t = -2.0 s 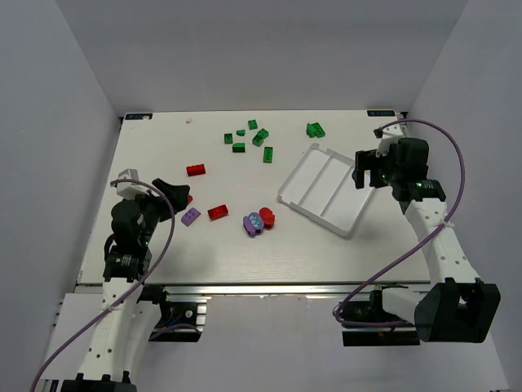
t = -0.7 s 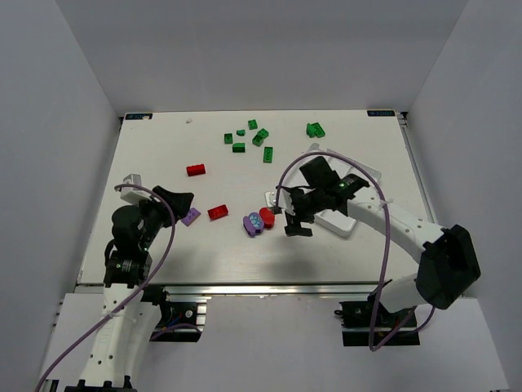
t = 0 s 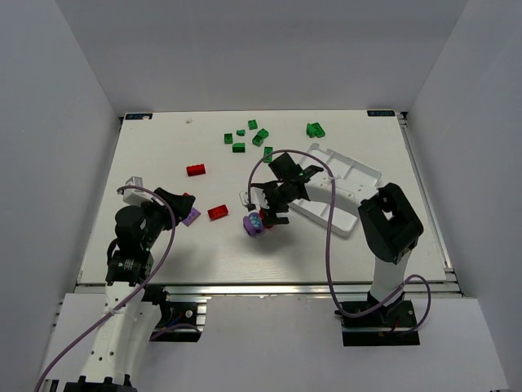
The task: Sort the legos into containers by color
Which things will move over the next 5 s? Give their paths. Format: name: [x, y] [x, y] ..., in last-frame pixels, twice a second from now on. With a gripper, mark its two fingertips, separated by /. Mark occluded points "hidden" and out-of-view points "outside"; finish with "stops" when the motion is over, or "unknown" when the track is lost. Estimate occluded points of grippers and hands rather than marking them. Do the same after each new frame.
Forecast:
red rounded lego: [267, 217] [266, 217] [265, 216] [261, 204] [260, 199] [256, 202] [250, 205] [249, 209] [247, 213] stops
purple rounded lego with blue print: [256, 222] [255, 222] [254, 220] [251, 209] [249, 203] [245, 204] [241, 208] [238, 212] [236, 216] stops
small purple lego brick: [249, 227] [249, 227] [247, 224] [243, 212] [240, 204] [237, 207] [232, 211] [230, 213] [228, 216] stops
robot's left gripper: [180, 204]/[193, 196] [182, 203]/[194, 195] [194, 207]/[202, 199] [205, 210]/[212, 201] [229, 213]/[236, 205] [235, 207]/[243, 200] [239, 205]/[243, 202] [239, 205]/[243, 203] [232, 206]/[237, 209] [231, 214]/[237, 221] [232, 216]/[238, 222]
robot's right gripper: [268, 224]/[260, 201] [269, 227]/[262, 205] [268, 226]/[262, 209] [262, 212]/[259, 192] [260, 211]/[259, 190] [255, 214]/[253, 193] [251, 211]/[250, 190] [256, 218]/[255, 192] [264, 227]/[257, 200] [253, 220]/[247, 195] [247, 221]/[240, 199]

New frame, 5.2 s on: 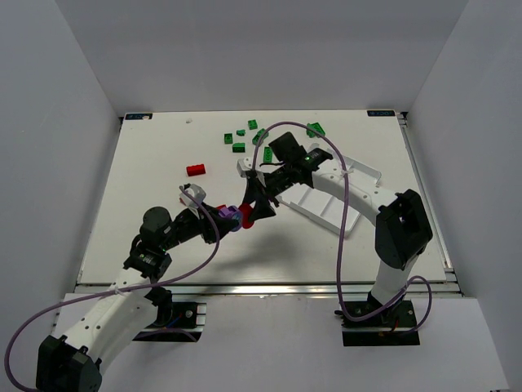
red rounded lego: [245, 216] [254, 213] [271, 203] [297, 174] hidden hidden [308, 168] [308, 168] [308, 168] [308, 168] hidden
purple rounded lego with blue print: [235, 218] [235, 217] [233, 212] [236, 201] [241, 198] [251, 201] [265, 207] [274, 211] [279, 212] stops
small purple lego brick: [226, 216] [227, 215] [226, 210] [228, 199] [231, 196] [242, 199] [256, 204] [266, 208] [271, 210] stops
robot's left gripper: [233, 215]/[238, 221] [233, 213]/[239, 221] [230, 207]/[236, 214] [233, 197]/[240, 201] [237, 194]/[243, 196] [244, 196]/[250, 198] [262, 201]/[267, 205] [274, 207]/[279, 214] [277, 207]/[282, 215] [277, 207]/[282, 216] [272, 203]/[281, 215]
robot's right gripper: [246, 221]/[241, 207] [249, 219]/[245, 209] [273, 206]/[272, 196] [297, 171]/[304, 163] [311, 157]/[319, 152] [308, 158]/[319, 151] [300, 166]/[305, 146] [288, 197]/[282, 176] [281, 214]/[273, 194] [278, 211]/[274, 202] [278, 211]/[274, 201]

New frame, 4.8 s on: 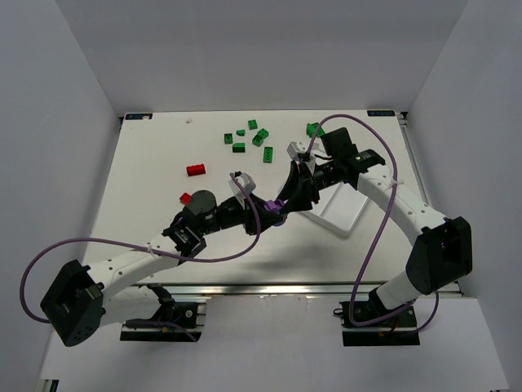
purple rounded lego with blue print: [280, 212] [279, 212] [282, 211] [285, 210] [304, 201] [328, 176] [333, 179] [328, 178] stops
small purple lego brick: [272, 210] [271, 210] [268, 209] [265, 208] [268, 206] [284, 198] [292, 198] [312, 189] [319, 194] stops
robot's left gripper: [277, 207]/[282, 215] [267, 198]/[276, 212] [268, 203]/[277, 216] [271, 206]/[276, 214] [263, 202]/[269, 211] [271, 201]/[277, 208] [286, 196]/[292, 200] [294, 194]/[300, 197] [315, 186]/[321, 189] [321, 190]/[330, 193] [315, 183]/[331, 187]
robot's right gripper: [278, 211]/[274, 202] [278, 210]/[275, 201] [278, 210]/[275, 201] [278, 210]/[275, 201] [290, 209]/[287, 200] [311, 184]/[317, 177] [325, 175]/[334, 171] [325, 170]/[342, 162] [348, 146]/[349, 146] [347, 156]/[349, 154] [346, 161]/[351, 156]

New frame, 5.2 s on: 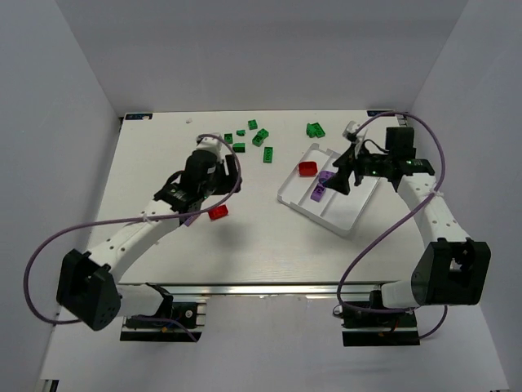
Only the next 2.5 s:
light purple rectangular lego: [190, 216] [190, 216] [190, 216] [190, 216] [234, 200] [281, 182]
robot's left gripper: [221, 179]/[241, 179] [192, 208]/[211, 217] [183, 211]/[199, 221] [184, 214]/[193, 219] [198, 200]/[207, 203] [284, 187]/[290, 190]
robot's right gripper: [323, 182]/[334, 164] [313, 192]/[319, 174] [313, 192]/[320, 174] [314, 191]/[320, 174] [317, 186]/[320, 178] [337, 164]/[337, 164]

